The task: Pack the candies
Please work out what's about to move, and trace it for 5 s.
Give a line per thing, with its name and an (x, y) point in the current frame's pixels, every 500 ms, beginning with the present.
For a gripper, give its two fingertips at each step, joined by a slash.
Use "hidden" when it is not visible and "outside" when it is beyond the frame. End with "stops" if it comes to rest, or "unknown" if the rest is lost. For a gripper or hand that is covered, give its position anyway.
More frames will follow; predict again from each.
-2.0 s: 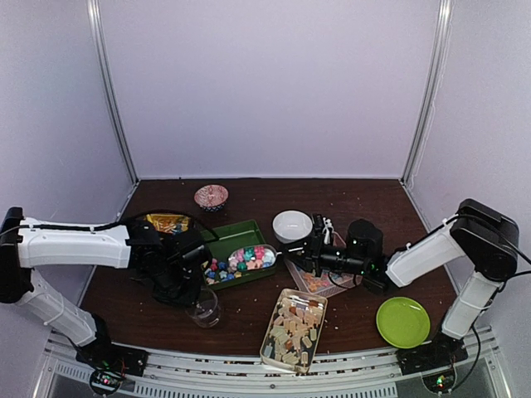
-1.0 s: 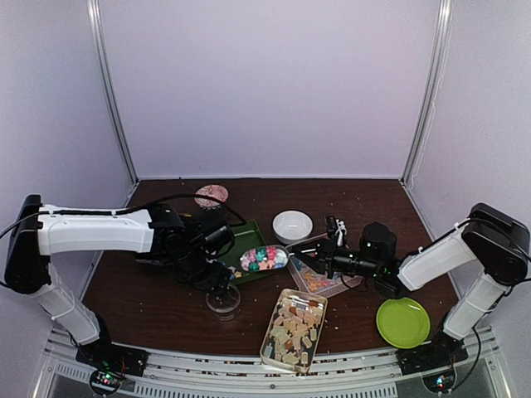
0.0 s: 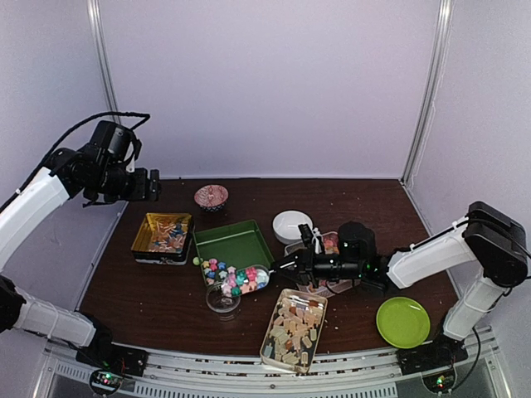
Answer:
metal scoop: (253, 278) (252, 278) (251, 278) (250, 277) (268, 244) (297, 215) (303, 230) (304, 225) (303, 225) (303, 225) (294, 231)
robot's left gripper: (128, 191)/(161, 190) (128, 203)/(160, 204) (127, 208)/(159, 210) (127, 208)/(159, 210) (127, 209)/(159, 210) (124, 232)/(150, 226) (134, 264)/(151, 250) (138, 261)/(153, 244) (147, 259)/(151, 254) (147, 256)/(147, 256) (139, 247)/(139, 246)
robot's right gripper: (272, 266)/(273, 268) (268, 267)/(270, 268) (265, 265)/(266, 266) (262, 264)/(264, 265) (266, 253)/(269, 253) (321, 218)/(323, 219) (321, 222)/(322, 223) (323, 216)/(324, 217) (322, 217)/(323, 217) (322, 217)/(323, 218) (317, 220)/(319, 221)

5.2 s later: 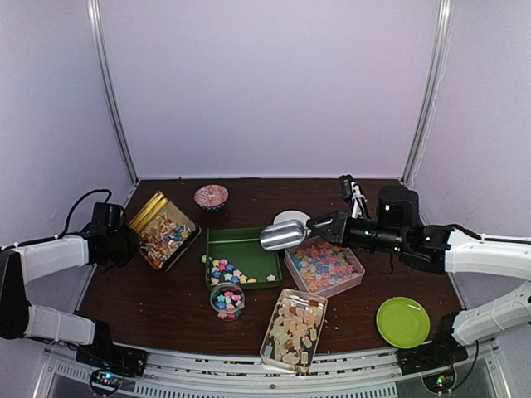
metal scoop: (290, 234) (224, 214) (192, 221) (183, 233) (179, 235) (175, 240) (173, 249) (169, 262) (158, 271) (157, 274) (154, 271)
gold candy tin: (163, 231) (157, 237) (153, 250) (153, 256) (152, 254) (150, 252) (149, 253) (148, 259) stops
robot's left gripper: (136, 245)/(136, 245) (129, 250)/(129, 250) (118, 263)/(118, 263) (122, 266)/(122, 265) (117, 260)/(117, 260) (116, 256)/(117, 256) (114, 258)/(114, 257) (114, 262)/(114, 262) (116, 265)/(116, 265) stops
robot's right gripper: (308, 224)/(310, 224) (242, 197)/(244, 198) (191, 212)/(194, 212) (189, 219)/(192, 219) (186, 221)/(189, 220) (183, 230)/(185, 229) (182, 240)/(185, 239) (176, 251)/(178, 251) (167, 261)/(169, 262) (169, 264)/(171, 266) (170, 260)/(172, 262)

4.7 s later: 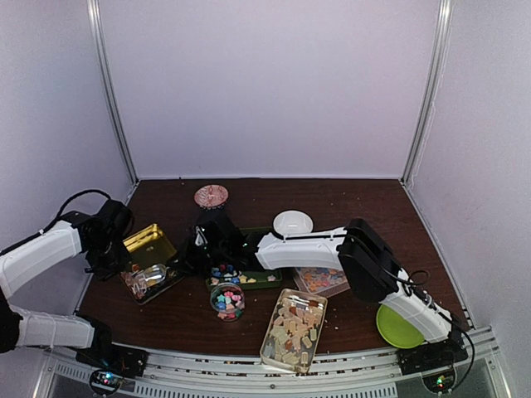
metal scoop: (156, 274) (154, 269) (161, 259) (164, 250) (188, 251) (228, 266) (245, 275) (254, 283) (257, 281) (259, 277) (275, 246)
gold candy tin: (151, 263) (149, 260) (144, 260) (145, 258) (152, 257) (161, 254) stops
robot's left gripper: (116, 269)/(117, 269) (115, 267)/(115, 267) (111, 268)/(111, 268) (111, 267)/(111, 266) (122, 267)/(122, 266) (133, 263)/(135, 262) (128, 269)/(149, 254) (122, 256)/(145, 236) (110, 250)/(134, 230) (107, 248)/(132, 229) (114, 244)/(141, 228)
robot's right gripper: (169, 264)/(171, 266) (170, 257)/(171, 259) (176, 251)/(177, 253) (182, 241)/(183, 243) (206, 239)/(207, 242) (256, 261)/(257, 263) (267, 266)/(268, 268) (274, 272)/(276, 273) (274, 265)/(275, 266) (271, 262)/(274, 263) (273, 247)/(276, 247)

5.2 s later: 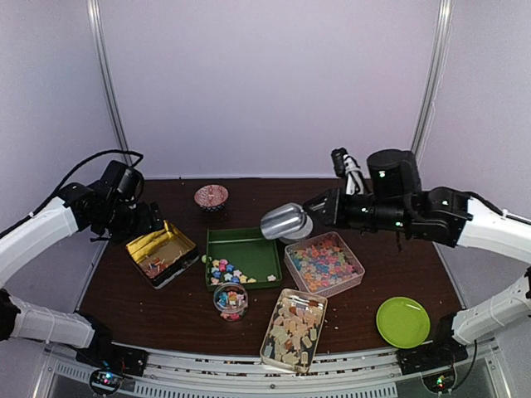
metal scoop: (290, 218) (351, 234) (358, 242) (361, 248) (361, 249) (362, 248) (363, 247) (366, 247) (367, 247) (369, 242) (367, 226)
pink tin of colorful candies: (324, 265) (324, 265) (324, 265) (324, 265) (324, 265) (324, 265) (324, 265) (327, 265) (329, 267) (329, 264) (332, 242)
robot's left gripper: (132, 233)/(163, 223) (227, 220)/(257, 227) (268, 237)/(295, 235) (273, 253)/(295, 250) (277, 258)/(296, 256) (282, 261)/(297, 260) (287, 265)/(295, 264) (291, 260)/(299, 259) (297, 264)/(299, 264) (298, 263)/(299, 263) (305, 234)/(305, 234)
robot's right gripper: (306, 206)/(308, 206) (365, 245)/(368, 245) (373, 237)/(375, 238) (375, 243)/(377, 244) (375, 244)/(377, 245) (376, 243)/(378, 244) (378, 242)/(380, 243) (381, 243)/(383, 244) (382, 243)/(384, 244) (385, 243)/(387, 243) (390, 213)/(391, 214)

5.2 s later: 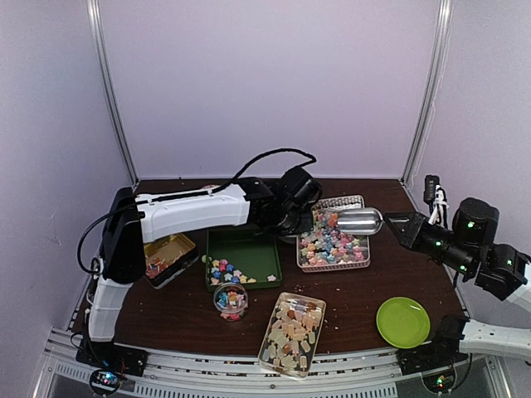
metal scoop: (367, 221) (360, 228) (354, 229) (345, 239) (334, 244) (324, 245) (309, 247) (296, 252) (289, 256) (288, 256) (287, 251)
pink tin of colorful candies: (333, 235) (328, 232) (321, 235) (312, 241) (303, 244) (294, 243) (291, 244) (292, 247) (292, 249) (290, 247) (288, 240)
robot's left gripper: (300, 225)/(300, 225) (295, 224)/(296, 223) (285, 223)/(286, 223) (280, 226)/(281, 226) (274, 228)/(274, 228) (268, 227)/(269, 227) (259, 229)/(260, 229) (261, 232)/(261, 232) (260, 234)/(261, 234) (259, 233)/(259, 233) (256, 227)/(256, 227)
robot's right gripper: (385, 216)/(387, 217) (378, 215)/(381, 215) (368, 220)/(370, 220) (356, 227)/(359, 227) (344, 237)/(347, 237) (335, 241)/(337, 241) (320, 244)/(322, 245) (307, 249)/(309, 250) (304, 256)/(305, 257) (304, 255)/(304, 257) (305, 250)/(305, 252)

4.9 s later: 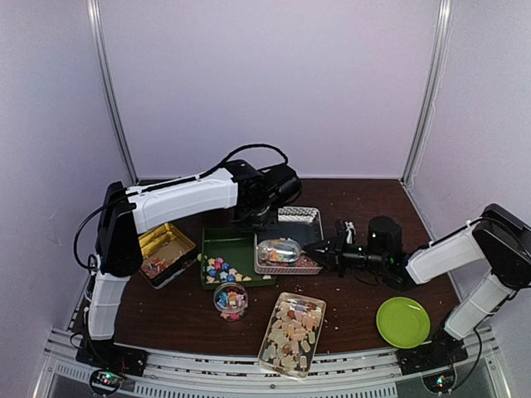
metal scoop: (286, 250) (289, 251) (294, 251) (301, 246) (312, 243) (331, 239) (336, 244) stops
pink tin of colorful candies: (288, 240) (289, 240) (290, 240) (287, 238) (287, 234) (310, 232) (329, 246) (336, 248) (338, 250) (339, 257) (340, 266)
robot's left gripper: (256, 226)/(256, 226) (256, 227)/(256, 227) (255, 228)/(255, 228) (255, 227)/(255, 227) (252, 223)/(252, 223) (276, 223)/(276, 223) (298, 238)/(298, 238) (307, 239)/(307, 239) (309, 240)/(309, 240) (310, 248)/(310, 248) (310, 249)/(321, 248)
robot's right gripper: (304, 250)/(304, 252) (308, 249)/(309, 251) (314, 249)/(314, 251) (317, 244)/(317, 246) (334, 244)/(334, 246) (355, 241)/(355, 243) (359, 245)/(359, 247) (360, 245)/(360, 247) stops

